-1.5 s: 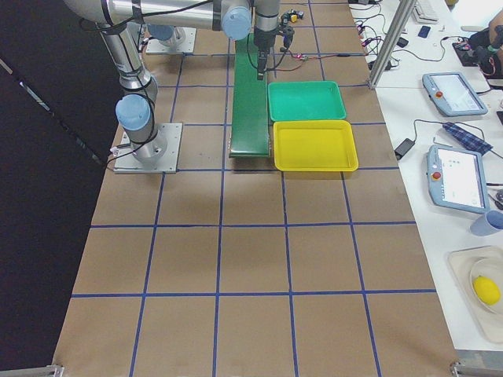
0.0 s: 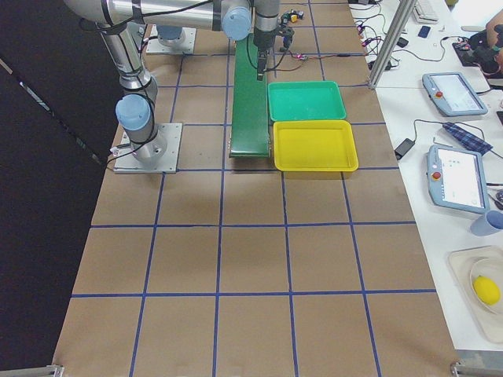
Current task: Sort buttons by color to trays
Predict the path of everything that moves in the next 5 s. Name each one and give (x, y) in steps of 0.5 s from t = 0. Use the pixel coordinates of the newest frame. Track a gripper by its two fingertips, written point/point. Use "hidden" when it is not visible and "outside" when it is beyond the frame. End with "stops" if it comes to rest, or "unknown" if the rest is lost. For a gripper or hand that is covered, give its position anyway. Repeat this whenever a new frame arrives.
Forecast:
robot's left gripper: outside outside (250, 6)/(245, 13) (246, 13)/(242, 21) (244, 19)/(240, 26) (242, 24)/(239, 30) (247, 20)/(244, 24) (252, 19)/(247, 22) (253, 29)/(246, 32) (251, 37)/(243, 39) (259, 27)/(246, 32)

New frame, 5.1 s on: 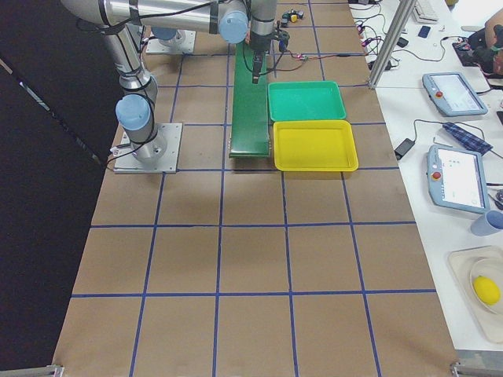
orange cylinder with white print: hidden hidden (249, 45) (249, 48) (249, 49) (249, 50) (249, 52) (249, 55) (249, 57) (249, 59) (249, 61)
robot's left gripper: (258, 23)/(247, 28) (252, 10)/(245, 15) (256, 11)/(252, 16) (259, 15)/(256, 21) (260, 18)/(259, 23) (261, 17)/(260, 20) (258, 16)/(257, 19) (252, 27)/(252, 30) (249, 37)/(250, 41) (260, 21)/(261, 29) (269, 4)/(267, 11)

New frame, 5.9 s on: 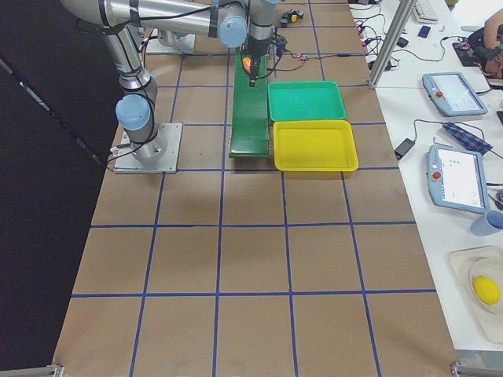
orange cylinder with white print: (249, 65) (249, 68) (249, 70) (249, 73) (249, 76) (250, 79) (250, 82) (250, 85) (250, 88) (250, 90) (250, 93)
yellow push button: (248, 49) (248, 51) (248, 53) (248, 55) (248, 57) (248, 59) (248, 62) (248, 65) (248, 68) (248, 70) (248, 73)
robot's left gripper: (268, 10)/(264, 15) (265, 13)/(263, 16) (265, 9)/(261, 12) (262, 26)/(255, 27) (256, 39)/(248, 40) (262, 32)/(248, 37) (265, 14)/(256, 18) (272, 6)/(268, 11) (278, 9)/(275, 16) (280, 13)/(277, 20) (280, 16)/(277, 23)

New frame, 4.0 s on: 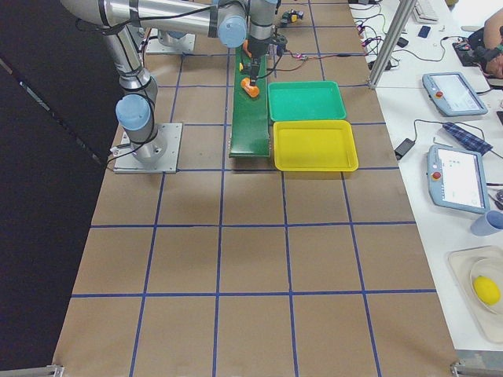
orange cylinder with white print: (250, 88) (250, 90) (250, 93) (250, 96) (250, 98) (250, 101) (250, 103) (250, 106) (250, 109) (250, 112) (250, 115)
yellow push button: (248, 68) (248, 70) (248, 73) (248, 75) (248, 77) (248, 80) (248, 82) (248, 85) (248, 87) (248, 90) (249, 92)
plain orange cylinder: (249, 49) (249, 51) (249, 53) (249, 55) (249, 57) (249, 59) (249, 62) (249, 64) (249, 67) (249, 69) (249, 71)
robot's left gripper: (278, 9)/(275, 16) (280, 13)/(277, 20) (280, 16)/(277, 23) (280, 18)/(278, 25) (281, 20)/(279, 26) (283, 21)/(280, 28) (283, 20)/(281, 25) (271, 19)/(270, 24) (254, 30)/(253, 35) (246, 37)/(246, 43) (256, 27)/(258, 34)
robot's right gripper: (254, 72)/(252, 86) (254, 72)/(252, 86) (253, 72)/(252, 86) (254, 72)/(252, 86) (255, 72)/(253, 86) (257, 69)/(255, 84) (261, 60)/(261, 75) (262, 63)/(263, 77) (262, 74)/(263, 87) (257, 81)/(258, 94) (250, 88)/(251, 99)

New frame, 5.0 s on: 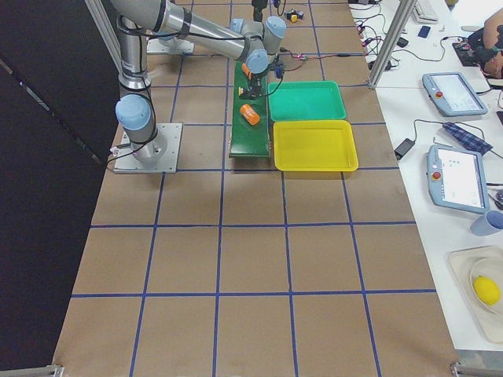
orange cylinder with white print: (250, 115) (250, 117) (250, 120) (250, 123) (250, 126) (250, 129) (250, 132) (250, 136) (250, 139) (250, 142) (250, 146)
yellow push button: (248, 92) (264, 92) (281, 91) (305, 107) (325, 131) (329, 139) stops
plain orange cylinder: (249, 71) (249, 73) (250, 75) (250, 78) (250, 81) (250, 83) (250, 86) (250, 88) (250, 91) (250, 93) (250, 96)
green push button: hidden hidden hidden hidden (249, 50) hidden hidden (248, 60) (248, 62) (248, 64) (248, 66)
robot's left gripper: (255, 28)/(257, 35) (275, 10)/(279, 18) (288, 7)/(294, 14) (289, 10)/(295, 17) (286, 13)/(293, 20) (286, 13)/(293, 20) (289, 10)/(296, 17) (287, 12)/(294, 20) stops
robot's right gripper: (251, 88)/(251, 99) (252, 92)/(252, 97) (274, 86)/(274, 91) (314, 108)/(315, 113) (328, 124)/(329, 129) (325, 104)/(328, 118) (313, 72)/(318, 85) (301, 68)/(306, 80) (296, 69)/(301, 81) (287, 67)/(292, 81) (284, 67)/(286, 81)

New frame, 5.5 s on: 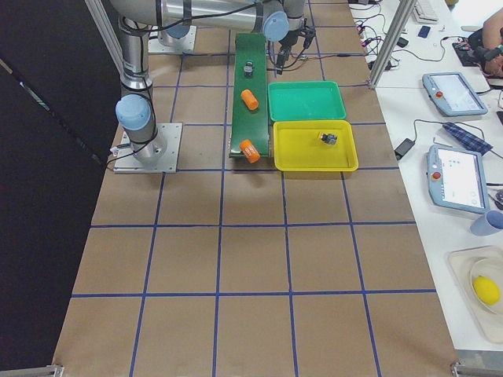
orange cylinder with white print: (250, 151) (261, 178) (268, 188) stops
plain orange cylinder: (250, 100) (250, 103) (250, 106) (250, 109) (250, 112) (250, 115) (250, 118) (250, 121) (250, 124) (250, 127) (250, 130)
green push button: (248, 69) (248, 72) (248, 75) (248, 77) (248, 80) (248, 83) (249, 85) (250, 87) (255, 88) (273, 87) (289, 86)
robot's left gripper: (285, 13)/(291, 21) (286, 14)/(291, 20) (281, 12)/(285, 18) (264, 27)/(264, 34) (252, 36)/(250, 44) (254, 31)/(254, 40) (269, 10)/(273, 18) (285, 4)/(287, 11) (300, 6)/(301, 13) (298, 13)/(297, 19) (295, 17)/(295, 22)
robot's right gripper: (285, 61)/(278, 74) (282, 65)/(267, 73) (283, 68)/(266, 74) (274, 72)/(257, 76) (264, 72)/(247, 76) (257, 79)/(239, 84) (257, 82)/(239, 87) (256, 87)/(241, 91) (254, 89)/(246, 92) (270, 84)/(262, 88) (297, 89)/(290, 93)

